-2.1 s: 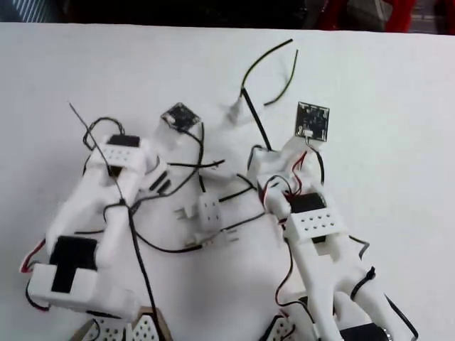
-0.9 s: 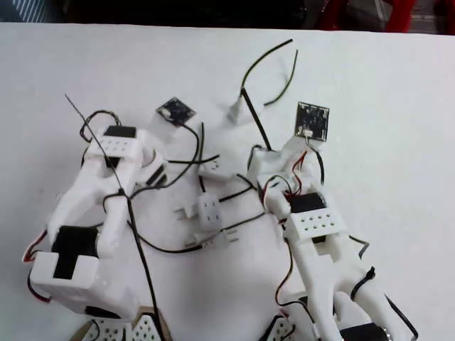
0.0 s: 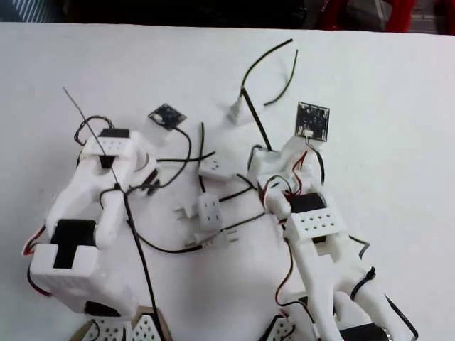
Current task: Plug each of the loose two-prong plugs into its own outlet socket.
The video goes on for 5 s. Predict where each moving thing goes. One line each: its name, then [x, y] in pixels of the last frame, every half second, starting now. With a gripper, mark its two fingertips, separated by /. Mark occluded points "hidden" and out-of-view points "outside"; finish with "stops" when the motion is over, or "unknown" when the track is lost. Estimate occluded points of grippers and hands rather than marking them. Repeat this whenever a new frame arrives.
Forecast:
white outlet socket with black cord: [135, 170] hidden hidden [127, 170] [127, 170] [127, 170] [126, 170] [124, 170] hidden hidden [114, 166]
white outlet socket with black cord: [129, 201] hidden hidden [141, 190] [134, 189] [128, 187] [127, 186] [131, 188] [152, 199] [161, 203] [163, 202]
white two-prong plug with black cord: [270, 153] [270, 153] [270, 153] [270, 153] [269, 154] [268, 154] [268, 154] [268, 154] [268, 154] [268, 154] [254, 159]
left gripper: [151, 195]/[143, 189] [159, 204]/[151, 198] [170, 211]/[163, 204] [161, 205]/[148, 193] [148, 187]/[133, 173] [137, 180]/[119, 164] [139, 197]/[119, 180] [141, 198]/[131, 189] [163, 208]/[154, 193] [177, 205]/[165, 187] [156, 189]/[142, 181]
right gripper: [262, 155]/[276, 152] [262, 155]/[276, 152] [262, 155]/[276, 152] [262, 155]/[276, 152] [261, 155]/[275, 152] [260, 156]/[274, 153] [260, 156]/[274, 153] [260, 156]/[274, 153] [260, 156]/[274, 153] [260, 156]/[274, 153] [244, 159]/[259, 156]

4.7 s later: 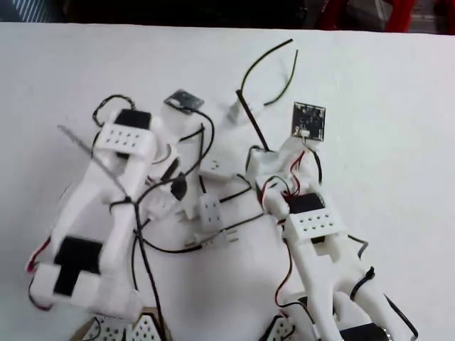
white two-prong plug with black cord: [268, 154] [244, 162] [219, 169] [194, 175] [169, 182] [168, 185] [168, 186] [167, 184] stops
left gripper: [180, 200]/[166, 181] [140, 182]/[127, 180] [130, 179]/[118, 178] [121, 175]/[109, 176] [111, 172]/[100, 173] [100, 154]/[84, 156] [95, 145]/[76, 149] [98, 147]/[79, 151] stops
right gripper: [260, 156]/[274, 153] [234, 162]/[248, 158] [210, 170]/[222, 165] [186, 179]/[196, 171] [161, 188]/[170, 178] [161, 192]/[170, 182] [161, 193]/[170, 183] stops

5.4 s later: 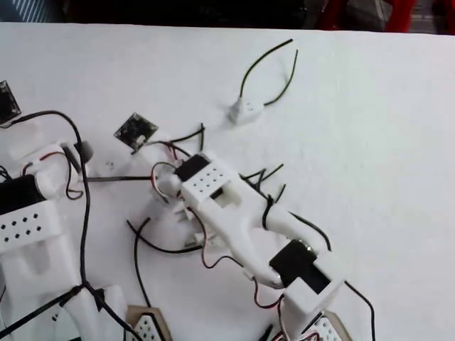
white outlet socket with black cord: [164, 201] [164, 200] [194, 152] [225, 114] [249, 104] [252, 112] stops
white two-prong plug with black cord: [165, 183] [164, 181] [206, 136] [245, 102] [266, 93] [263, 94] [263, 96] [262, 99] stops
joined white plug and socket with green-black cords: [246, 110] [246, 110] [246, 110] [245, 108] [240, 99] [237, 93] stops
white outlet socket with black cord: [209, 210] [209, 210] [216, 209] [220, 207] [220, 207] [220, 207] [220, 207] [220, 207] [223, 204] [228, 196] [231, 188]
white two-prong plug with black cord: [194, 210] [194, 210] [195, 211] [196, 212] [196, 212] [196, 212] [196, 212] [196, 212] [199, 211] [208, 210] [239, 195]
white outlet socket with black cord: [218, 169] [218, 169] [222, 164] [224, 161] stops
right gripper: [162, 197]/[171, 187] [162, 195]/[171, 185] [198, 151]/[210, 144] [233, 115]/[247, 112] [255, 105]/[271, 104] [251, 121]/[269, 118] [239, 146]/[258, 143] [227, 171]/[246, 169] [227, 180]/[245, 178] [244, 166]/[257, 162] [262, 152]/[274, 150]

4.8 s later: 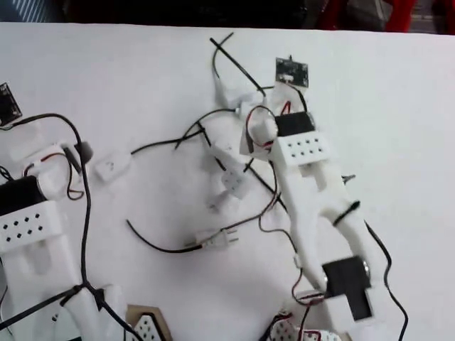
white outlet socket with black cord: [236, 182] [224, 198] [216, 207] stops
white two-prong plug with black cord: [223, 200] [262, 187] [282, 180] [274, 172] [274, 176] [274, 182] stops
right gripper: [250, 152]/[262, 149] [280, 153]/[293, 151] [290, 148]/[303, 146] [268, 138]/[281, 135] [270, 163]/[284, 161] [269, 179]/[285, 177] [264, 181]/[282, 179] [260, 182]/[279, 179] [262, 184]/[280, 180] [263, 181]/[282, 178] [265, 181]/[283, 179]

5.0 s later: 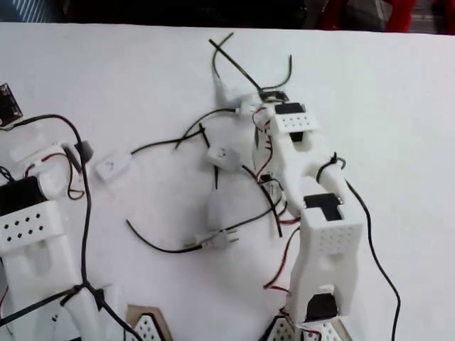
white two-prong plug with black cord: [273, 184] [273, 184] [275, 184] [276, 183] [276, 182] [276, 181] [258, 163] [237, 141] [207, 159] [177, 178] [182, 187]
left gripper: [92, 151]/[73, 155] [92, 151]/[73, 155] [92, 151]/[73, 155] [92, 151]/[73, 155] [92, 151]/[73, 155] [92, 151]/[73, 155] [99, 148]/[80, 152] [108, 146]/[88, 149] [128, 149]/[109, 151] [149, 152]/[130, 152] [179, 162]/[143, 156]
right gripper: [265, 181]/[283, 179] [266, 181]/[284, 179] [269, 183]/[284, 181] [272, 184]/[285, 182] [271, 182]/[284, 179] [271, 179]/[284, 177] [254, 165]/[266, 162] [232, 148]/[244, 143] [203, 167]/[215, 162] [173, 186]/[187, 180] [176, 191]/[191, 185]

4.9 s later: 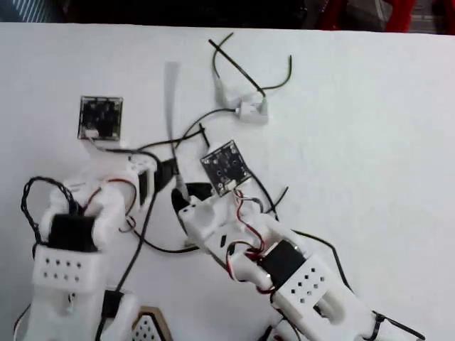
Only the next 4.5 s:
white outlet socket with black cord: hidden hidden [114, 166] [114, 166] [114, 166] [108, 150] [104, 137] [103, 135] [106, 134] [113, 135]
white two-prong plug with black cord: [181, 185] [189, 196] [235, 160] [249, 151] stops
left gripper: [176, 158]/[142, 154] [193, 174]/[146, 161] [164, 162]/[114, 156] [140, 170]/[122, 155] [138, 187]/[112, 161] [121, 168]/[95, 145] [102, 149]/[78, 130] [105, 150]/[87, 130] [108, 145]/[96, 130] [120, 150]/[102, 130]
right gripper: [175, 190]/[190, 185] [178, 195]/[195, 188] [222, 154]/[238, 155] [239, 148]/[252, 148] stops

